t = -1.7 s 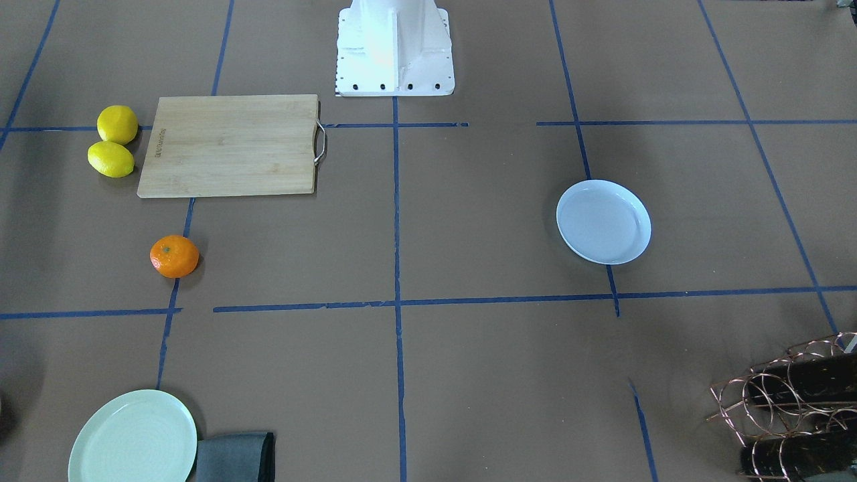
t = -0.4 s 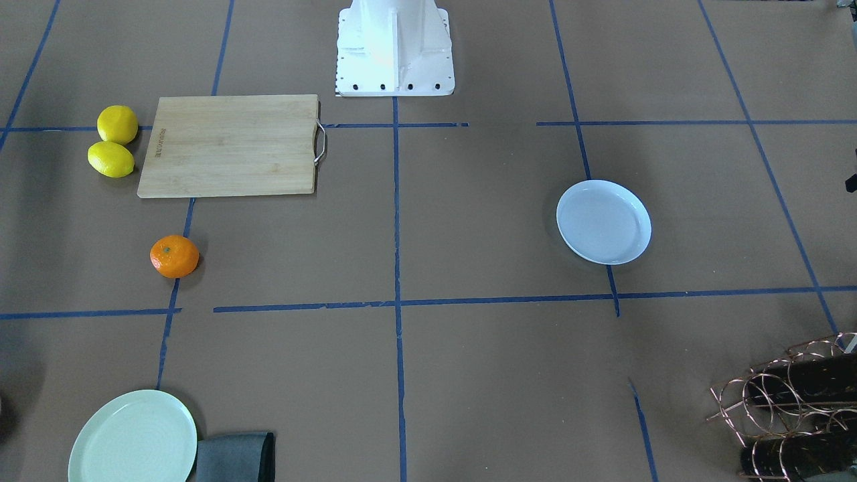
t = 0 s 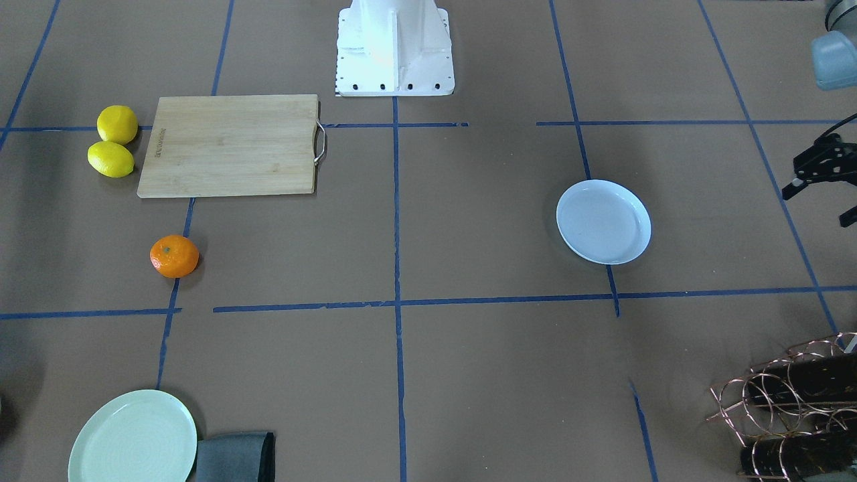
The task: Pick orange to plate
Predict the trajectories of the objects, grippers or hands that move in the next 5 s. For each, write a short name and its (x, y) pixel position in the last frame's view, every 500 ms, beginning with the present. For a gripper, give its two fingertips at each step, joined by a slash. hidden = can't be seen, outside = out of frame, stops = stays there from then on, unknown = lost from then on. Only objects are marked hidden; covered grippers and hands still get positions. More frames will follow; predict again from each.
pale blue plate: (604, 222) (604, 222) (604, 222) (597, 220) (587, 216) (535, 232) (458, 260) (429, 259) (405, 256) (395, 254) (395, 254)
robot's left gripper: (827, 223)/(775, 198) (720, 216)/(678, 203) (663, 215)/(636, 213) (646, 219)/(633, 219) (631, 217)/(631, 217) (583, 231)/(582, 230) (488, 259)/(487, 259) (442, 249)/(441, 249) (463, 247)/(433, 244) (568, 230)/(519, 217) (770, 227)/(713, 212)

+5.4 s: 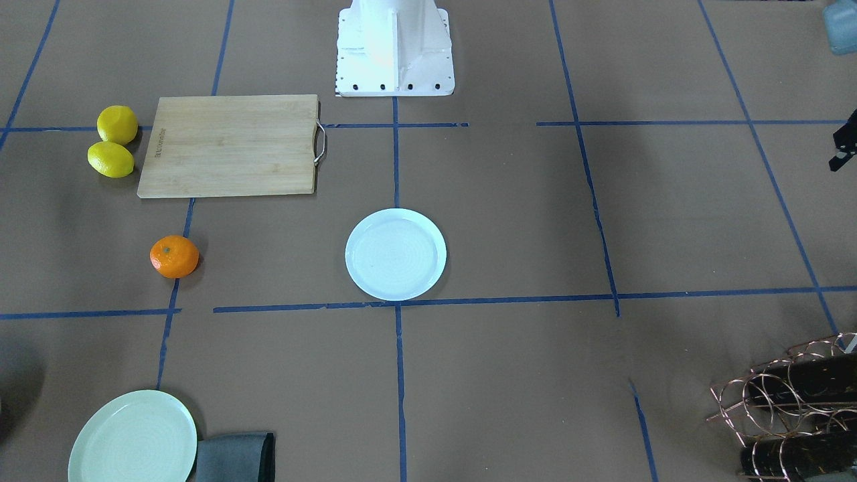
orange: (174, 256) (174, 256) (174, 256) (175, 256) (179, 256) (187, 256) (263, 253) (340, 251) (404, 249) stops
robot's left gripper: outside/(823, 176) outside outside stops
robot's right gripper: outside outside (98, 245)/(32, 265) (166, 259)/(107, 275) (184, 256)/(129, 272) (192, 256)/(144, 271) (251, 259)/(207, 272) (377, 262)/(334, 267) (421, 254)/(381, 256) (413, 255)/(373, 257) (413, 257)/(363, 259)

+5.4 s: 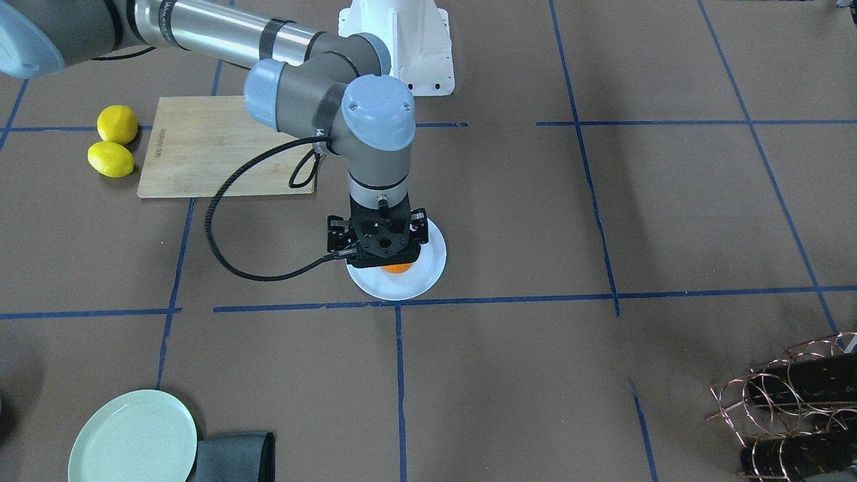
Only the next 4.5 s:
robot's right gripper: (385, 258)/(327, 266) (143, 269)/(63, 297) outside outside outside stops

